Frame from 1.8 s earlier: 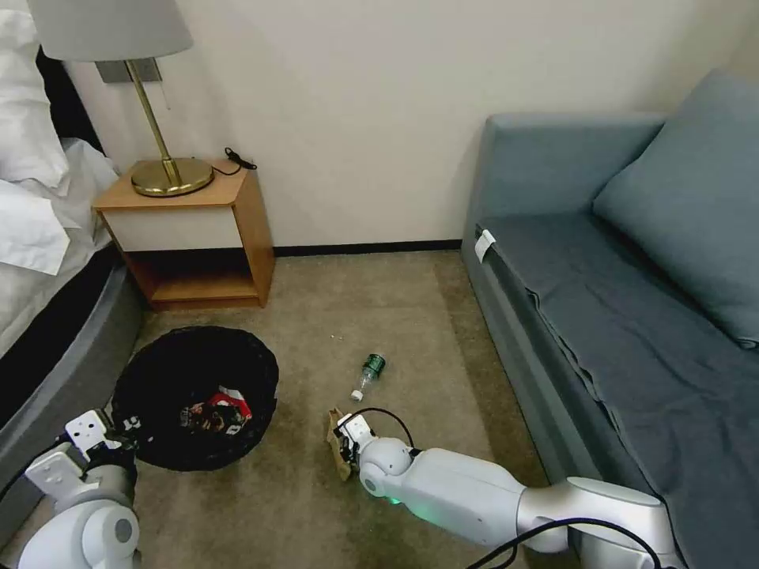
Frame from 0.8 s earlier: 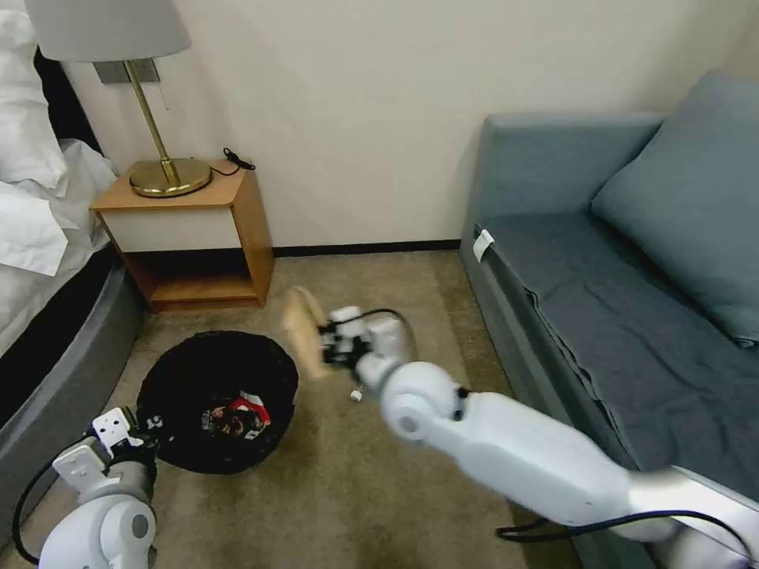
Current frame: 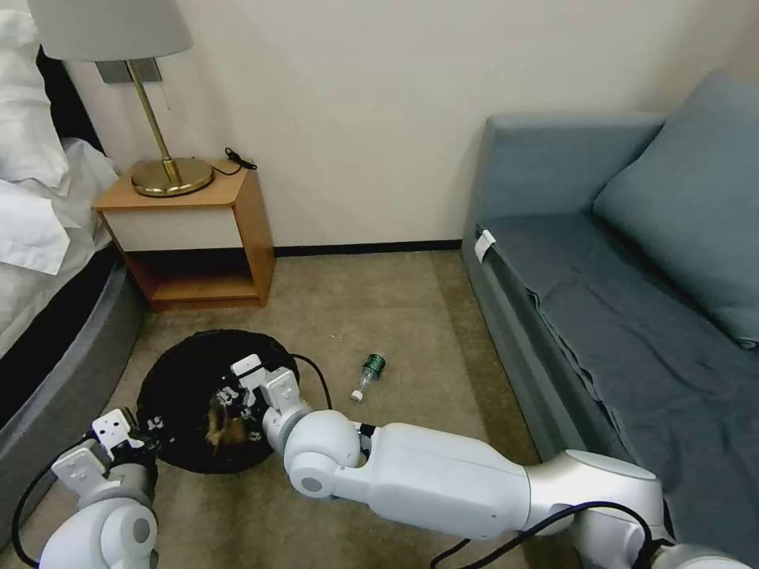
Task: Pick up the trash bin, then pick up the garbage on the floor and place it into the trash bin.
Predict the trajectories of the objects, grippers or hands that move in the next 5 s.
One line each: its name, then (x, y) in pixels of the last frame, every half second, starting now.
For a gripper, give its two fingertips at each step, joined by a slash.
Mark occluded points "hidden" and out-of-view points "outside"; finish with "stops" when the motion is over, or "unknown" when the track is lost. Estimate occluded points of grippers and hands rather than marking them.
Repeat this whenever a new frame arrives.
trash bin with black liner: (219, 402) (213, 402) (207, 402) (200, 402) (202, 404) (199, 393) (196, 381) (195, 376) (198, 379) stops
crumpled brown paper bag: (226, 423) (221, 422) (215, 421) (210, 420) (210, 422) (209, 409) (207, 396) (207, 390) (209, 395) stops
plastic bottle with green label: (369, 376) (369, 376) (369, 376) (369, 376) (369, 398) (368, 406) (368, 413) stops
robot's left gripper: (156, 414)/(158, 414) (150, 413)/(151, 412) (141, 412)/(142, 411) (136, 414)/(137, 413) (137, 415)/(138, 415) (130, 411)/(132, 411) (121, 387)/(122, 386) (129, 388)/(131, 387) (130, 391)/(131, 390) stops
robot's right gripper: (241, 371)/(220, 382) (323, 256)/(272, 273) (517, 245)/(454, 253) (489, 316)/(428, 323) (476, 315)/(415, 323) (448, 311)/(395, 325) (380, 367)/(340, 384) (363, 362)/(368, 401) (370, 390)/(392, 422) (362, 396)/(384, 427) (359, 395)/(379, 427)

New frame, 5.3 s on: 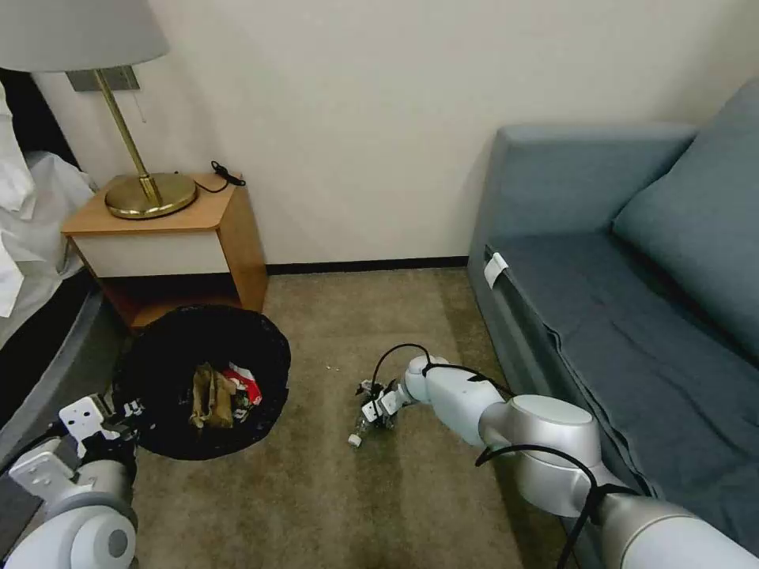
trash bin with black liner: (202, 383) (202, 382) (202, 383) (205, 386) (215, 399) (232, 403) (233, 398) (232, 398) (237, 404) (246, 428) (248, 449)
crumpled brown paper bag: (213, 397) (213, 395) (214, 396) (216, 399) (224, 414) (238, 419) (242, 415) (241, 418) (250, 425) (266, 444) (266, 462)
plastic bottle with green label: (368, 417) (364, 418) (363, 421) (360, 412) (348, 344) (246, 321) (214, 346) (216, 387) (218, 414) hidden hidden
robot's left gripper: (134, 394)/(136, 393) (133, 393)/(135, 392) (134, 395)/(136, 395) (136, 396)/(137, 395) (151, 410)/(153, 409) (173, 413)/(174, 412) (171, 407)/(173, 407) (168, 407)/(169, 406) (170, 411)/(171, 411) (189, 458)/(190, 457) (194, 471)/(196, 469)
robot's right gripper: (360, 392)/(378, 423) (368, 397)/(377, 413) (367, 402)/(377, 420) (375, 410)/(379, 416) (350, 334)/(351, 341) (256, 315)/(253, 324) (228, 356)/(225, 365) (243, 341)/(229, 374) (251, 317)/(227, 370) (285, 272)/(254, 324) (319, 273)/(285, 320)

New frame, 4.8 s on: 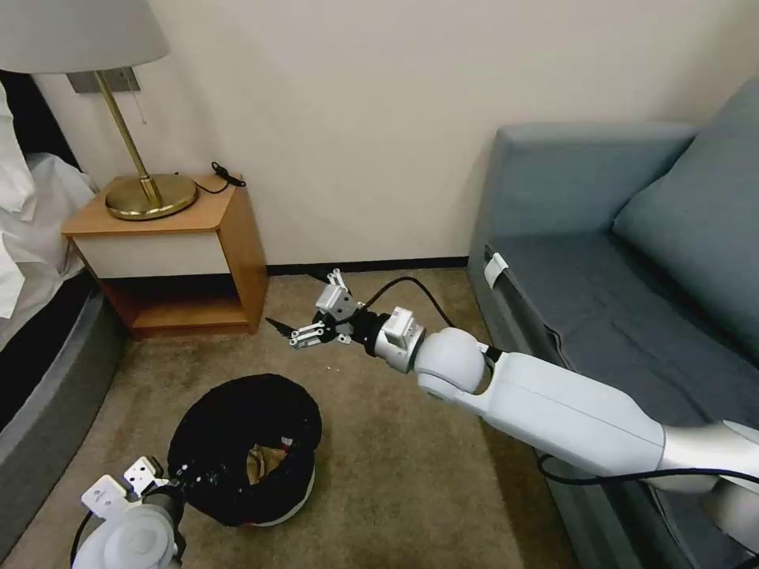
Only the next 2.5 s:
robot's left gripper: (191, 475)/(192, 474) (178, 451)/(197, 439) (172, 385)/(227, 384) (154, 378)/(219, 376) stops
robot's right gripper: (306, 271)/(273, 320) (337, 274)/(301, 318) (421, 250)/(372, 278) (543, 287)/(476, 293) (539, 335)/(471, 333) (536, 335)/(468, 334)

